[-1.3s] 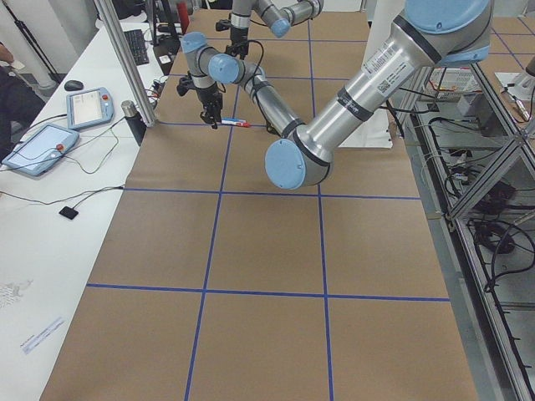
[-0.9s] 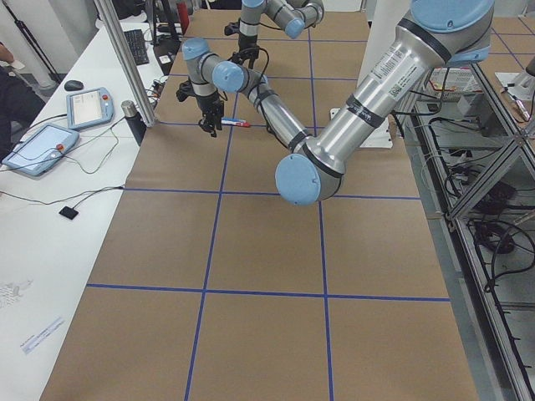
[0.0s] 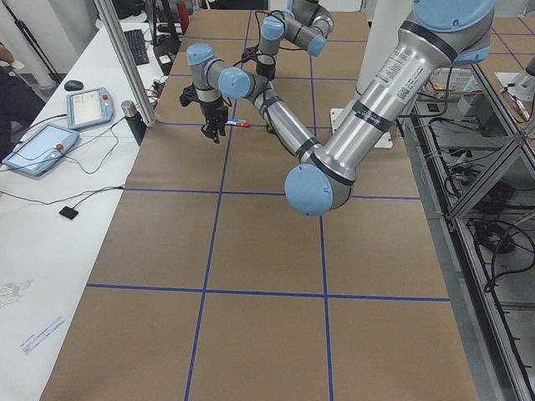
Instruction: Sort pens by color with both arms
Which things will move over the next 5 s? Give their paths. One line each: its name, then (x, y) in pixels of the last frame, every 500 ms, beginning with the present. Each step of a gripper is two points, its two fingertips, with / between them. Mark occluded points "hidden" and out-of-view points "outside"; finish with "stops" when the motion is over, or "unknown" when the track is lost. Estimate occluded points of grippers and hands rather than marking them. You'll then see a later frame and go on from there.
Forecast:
robot's right gripper: (255, 100)/(266, 91) (261, 106)/(269, 96) (266, 110)/(272, 100) (267, 110)/(271, 103) (267, 111)/(271, 104) (267, 114)/(270, 107) stops

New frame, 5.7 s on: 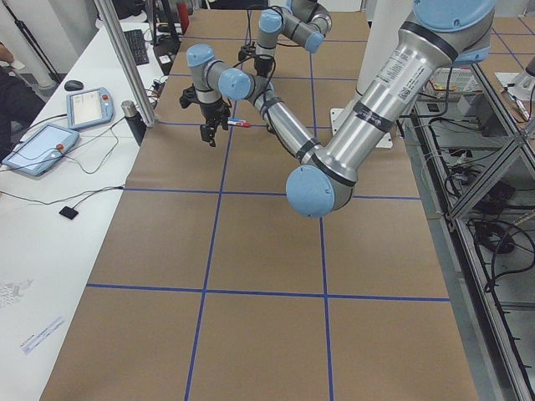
green highlighter pen: hidden hidden hidden hidden hidden hidden (231, 118) (230, 128) (229, 137) (228, 143) (227, 148)
robot's left gripper: (213, 146)/(225, 131) (214, 147)/(226, 132) (214, 147)/(226, 132) (214, 149)/(226, 133) (214, 151)/(226, 135) (214, 152)/(226, 136) (215, 152)/(226, 136) (215, 152)/(226, 136) (215, 151)/(226, 135) (222, 141)/(229, 125) (235, 121)/(235, 105)
robot's right gripper: (258, 97)/(259, 95) (250, 90)/(251, 88) (241, 94)/(242, 92) (232, 97)/(232, 94) (226, 106)/(226, 103) (224, 109)/(225, 107) (223, 112)/(223, 109) (225, 114)/(225, 111) (224, 115)/(225, 109) (223, 92)/(224, 84) (226, 64)/(229, 57)

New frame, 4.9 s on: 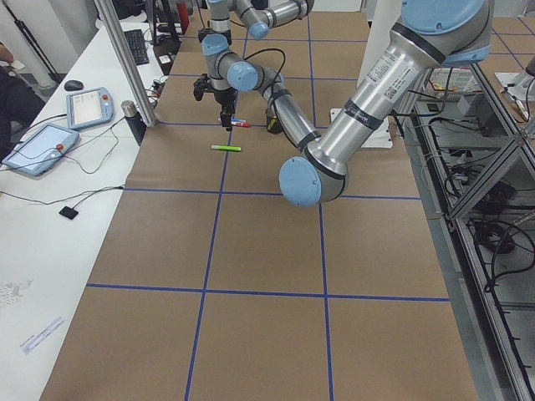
robot's left gripper: (232, 126)/(234, 110) (247, 111)/(242, 97) (262, 111)/(254, 99) (271, 113)/(263, 103) (274, 113)/(267, 103) (278, 112)/(272, 104) (283, 111)/(278, 103) (284, 111)/(280, 104) stops
robot's right gripper: (226, 70)/(228, 63) (226, 55)/(228, 48) (228, 53)/(229, 45) (230, 52)/(231, 44) (231, 53)/(231, 44) (232, 56)/(232, 46) (232, 58)/(232, 48) (233, 59)/(233, 49) stops

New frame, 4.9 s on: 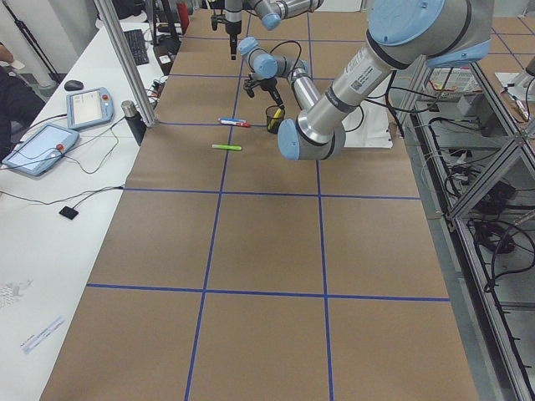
yellow highlighter pen: (275, 118) (275, 118) (275, 117) (272, 116) (257, 108) (242, 100) (228, 115) (213, 134) (210, 143) (215, 143) (221, 144)
robot's left gripper: (283, 110)/(281, 107) (282, 110)/(281, 108) (282, 110)/(281, 108) (281, 104)/(280, 102) (277, 90)/(276, 88) (258, 88)/(257, 85) (236, 109)/(237, 106) (218, 131)/(219, 128) (222, 144)/(222, 141) (227, 143)/(227, 140) (233, 143)/(234, 141)

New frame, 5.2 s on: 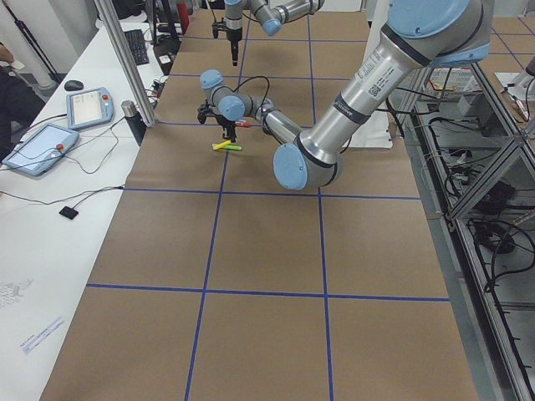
yellow highlighter pen: (222, 145) (226, 141) (230, 137) (229, 139) (227, 143) (226, 147) (228, 149) (230, 150) hidden hidden hidden
robot's left gripper: (234, 142)/(234, 140) (238, 138)/(239, 135) (243, 133)/(243, 130) (238, 138)/(239, 135) (237, 144)/(238, 141) (238, 146)/(239, 142) (237, 147)/(239, 139) (229, 140)/(233, 126) (208, 150)/(215, 132) (182, 180)/(196, 162) (168, 222)/(187, 200)
robot's right gripper: (235, 67)/(235, 56) (235, 67)/(235, 57) (234, 67)/(234, 57) (234, 68)/(233, 57) (233, 68)/(233, 58) (233, 68)/(233, 58) (233, 68)/(233, 58) (231, 67)/(231, 56) (225, 53)/(224, 44) (221, 36)/(221, 28) (226, 24)/(225, 16)

